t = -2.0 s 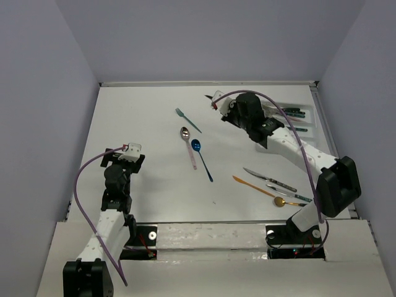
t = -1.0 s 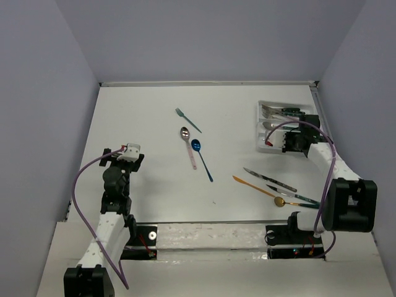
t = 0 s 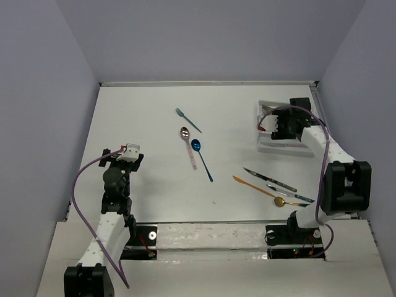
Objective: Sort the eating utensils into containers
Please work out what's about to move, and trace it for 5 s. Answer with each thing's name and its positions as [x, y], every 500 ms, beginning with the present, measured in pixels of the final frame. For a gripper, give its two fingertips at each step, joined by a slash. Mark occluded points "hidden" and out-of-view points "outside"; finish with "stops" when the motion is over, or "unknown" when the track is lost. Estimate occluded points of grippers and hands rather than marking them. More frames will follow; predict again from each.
blue spoon: [202, 160] [202, 160] [202, 160] [203, 158] [209, 151] [246, 106] hidden hidden [289, 132] stops
robot's left gripper: [107, 148]/[129, 151] [103, 150]/[125, 152] [93, 147]/[118, 150] [90, 160]/[114, 159] [90, 158]/[114, 157] [85, 160]/[109, 157] stops
robot's right gripper: [283, 131]/[284, 115] [186, 124]/[193, 112] [200, 160]/[210, 153] [200, 161]/[208, 156] [205, 155]/[205, 155] [241, 103]/[241, 103] [282, 124]/[282, 124] [286, 129]/[286, 128] [280, 119]/[283, 104] [201, 95]/[213, 87] [185, 147]/[197, 140]

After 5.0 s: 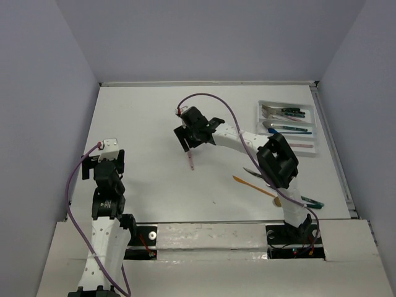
pink-handled spoon: [187, 148] [191, 148] [205, 156] [256, 119] [275, 120] hidden hidden hidden [285, 125] stops
teal fork: [188, 121] hidden [188, 121] [188, 121] [188, 121] [188, 121] [188, 121] [188, 121] [188, 121] [188, 121] [195, 129]
robot's right gripper: [184, 147]/[197, 140] [189, 147]/[195, 144] [203, 153]/[203, 153] [255, 105]/[255, 104] [283, 117]/[283, 116] [286, 125]/[286, 119] [266, 103]/[272, 82] [188, 87]/[202, 74] [180, 123]/[193, 114] [184, 125]/[194, 117] [196, 131]/[196, 131]

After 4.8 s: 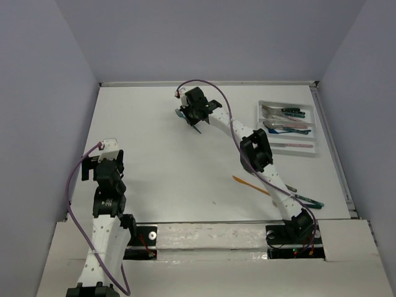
teal fork: [188, 121] [205, 141] [217, 155] hidden [287, 90] [290, 100] [295, 107] hidden hidden hidden [288, 113]
robot's right gripper: [189, 123]/[189, 123] [212, 157]/[217, 153] [213, 152]/[213, 152] [230, 100]/[230, 99] [280, 91]/[280, 91] [283, 97]/[283, 97] [288, 105]/[289, 103] [285, 109]/[286, 101] [267, 78]/[279, 69] [232, 163]/[245, 158] [240, 183]/[253, 175]

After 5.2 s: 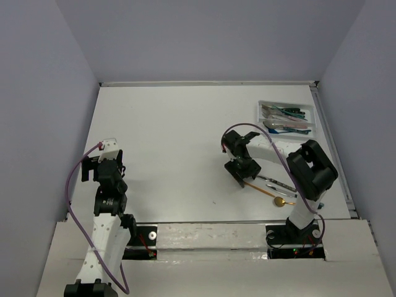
orange knife: [254, 186] [253, 187] [221, 168] [207, 160] [207, 160] hidden hidden hidden hidden [284, 140] [284, 140]
robot's right gripper: [243, 186]/[253, 178] [248, 183]/[248, 183] [208, 162]/[211, 158] [203, 163]/[207, 158] [207, 157]/[208, 157] [231, 121]/[231, 120] [282, 137]/[282, 136] [284, 140]/[284, 140] [280, 129]/[284, 114] [248, 143]/[256, 133] [268, 176]/[276, 167]

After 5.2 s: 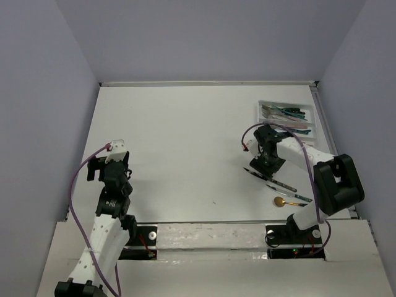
dark-handled steel knife: [270, 179] [271, 179] [267, 177] [256, 169] [247, 160] [245, 156] hidden hidden hidden [288, 143] [288, 143]
robot's right gripper: [269, 180]/[277, 170] [273, 187]/[280, 178] [279, 184]/[280, 183] [263, 172]/[264, 170] [257, 164]/[258, 162] [256, 154]/[256, 152] [284, 137]/[284, 135] [303, 137]/[303, 135] [308, 134]/[308, 132] [306, 139]/[305, 133] [293, 112]/[299, 91]

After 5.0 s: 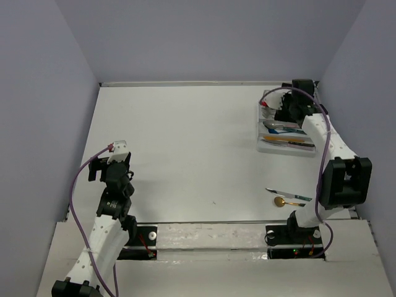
green-handled steel knife: [295, 196] [295, 196] [295, 196] [295, 196] [295, 196] [295, 197] [290, 196] [278, 192] [242, 174] [230, 168] [230, 168]
gold spoon with dark green handle: [297, 204] [297, 204] [297, 204] [297, 204] [297, 204] [296, 203] [291, 198] [280, 190] [242, 171] [225, 159] [223, 153]
robot's left gripper: [90, 163]/[112, 160] [102, 153]/[125, 157] [131, 141]/[151, 153] [138, 146]/[156, 159] [133, 145]/[152, 156] [131, 145]/[151, 156] [129, 145]/[149, 155] [129, 145]/[149, 155] [126, 145]/[147, 154] stops
robot's right gripper: [293, 112]/[299, 90] [251, 147]/[264, 127] [270, 171]/[278, 152] [285, 192]/[287, 171] [300, 207]/[301, 187] [299, 209]/[300, 190] [296, 198]/[296, 192] [280, 190]/[280, 189] [234, 169]/[234, 168] [227, 165]/[227, 164] [224, 128]/[225, 126]

